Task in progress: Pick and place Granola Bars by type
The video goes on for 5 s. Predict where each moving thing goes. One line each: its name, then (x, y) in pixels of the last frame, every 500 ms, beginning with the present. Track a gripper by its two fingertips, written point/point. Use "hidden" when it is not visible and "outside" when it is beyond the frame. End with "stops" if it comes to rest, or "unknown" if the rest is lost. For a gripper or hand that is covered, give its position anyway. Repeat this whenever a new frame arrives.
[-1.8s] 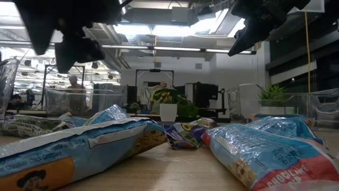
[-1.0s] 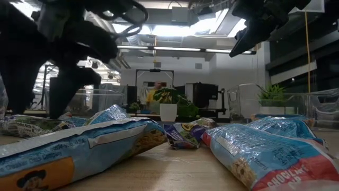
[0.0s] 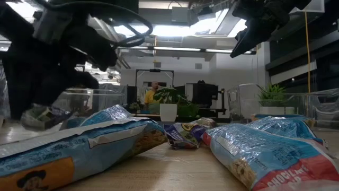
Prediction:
green granola bar: (47, 117) hidden hidden hidden hidden (100, 49) (97, 63) (94, 82) (91, 97) (89, 109) (87, 113)
robot's left gripper: (31, 119)/(20, 117) (71, 72)/(68, 70) outside outside (114, 5)/(115, 4) (100, 38)/(100, 38) (93, 62)/(93, 61) (90, 84)/(91, 84) (88, 97)/(89, 97) (87, 103)/(87, 103) (86, 104)/(88, 103)
robot's right gripper: (235, 53)/(231, 57) (235, 54)/(231, 57) (238, 56)/(233, 59) (225, 45)/(222, 48) (219, 38)/(217, 42) stops

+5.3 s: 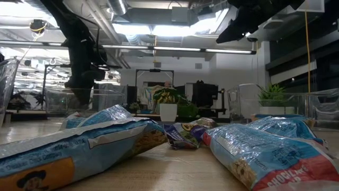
blue granola bar: (100, 120) (100, 120) (100, 120) (100, 120) (100, 120) (100, 120) (100, 120) (100, 120) (100, 120) (100, 120) (92, 118)
robot's left gripper: (86, 103)/(88, 103) (88, 77)/(90, 76) (102, 41)/(103, 38) (111, 5)/outside outside outside outside (102, 62)/(94, 55) (82, 94)/(68, 86) (87, 118)/(68, 113) (84, 133)/(70, 132)

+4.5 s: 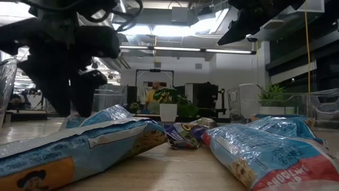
blue granola bar: (100, 120) (92, 118) (86, 117) hidden hidden hidden hidden hidden hidden hidden hidden
robot's left gripper: (87, 118)/(68, 113) (84, 133)/(70, 132) (77, 114)/(75, 114) (102, 80)/(101, 79) (131, 5)/(130, 4) outside outside outside outside outside outside
robot's right gripper: (221, 41)/(218, 44) (221, 41)/(218, 44) (221, 41)/(218, 44) (221, 40)/(218, 44) (221, 41)/(218, 44) (221, 41)/(218, 44) (221, 41)/(218, 44) (222, 41)/(219, 45) (226, 46)/(223, 50) stops

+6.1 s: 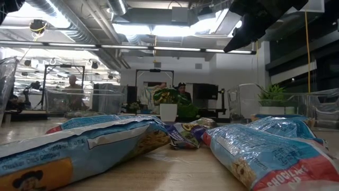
purple and green granola bar: (189, 134) (189, 134) (189, 134) (189, 134) (189, 134) (189, 134) (189, 134) (189, 134) (189, 134) (188, 116) (188, 86)
robot's right gripper: (227, 47)/(224, 51) (228, 48)/(224, 51) (228, 48)/(224, 51) (230, 19)/(221, 24) outside outside (222, 42)/(193, 49) (224, 116)/(195, 113) (217, 132)/(192, 125) (210, 130)/(200, 128) (217, 107)/(215, 107)

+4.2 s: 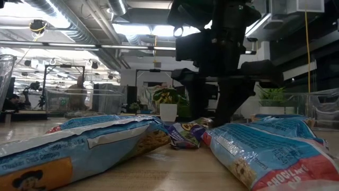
purple and green granola bar: (189, 134) (188, 104) (188, 74) hidden hidden hidden hidden hidden hidden hidden hidden
robot's right gripper: (214, 131)/(194, 126) (208, 129)/(204, 128) (204, 80)/(203, 80) (197, 56)/(196, 56) (195, 10)/(195, 11) (194, 2)/(193, 2) outside outside outside outside outside

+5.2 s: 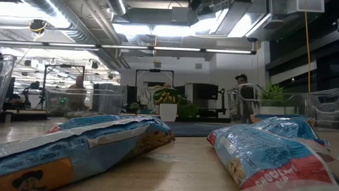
purple and green granola bar: hidden hidden hidden hidden (88, 6) (87, 25) (85, 60) (84, 85) (85, 95) (86, 101) (87, 108)
robot's left gripper: outside outside outside outside outside (98, 23)/(98, 22) (95, 60)/(95, 60) (97, 85)/(97, 85) (96, 93)/(97, 92) (96, 90)/(97, 90) (99, 53)/(101, 51)
robot's right gripper: outside outside outside outside outside outside outside/(226, 0) outside/(227, 1) outside/(229, 3) outside/(229, 3) outside

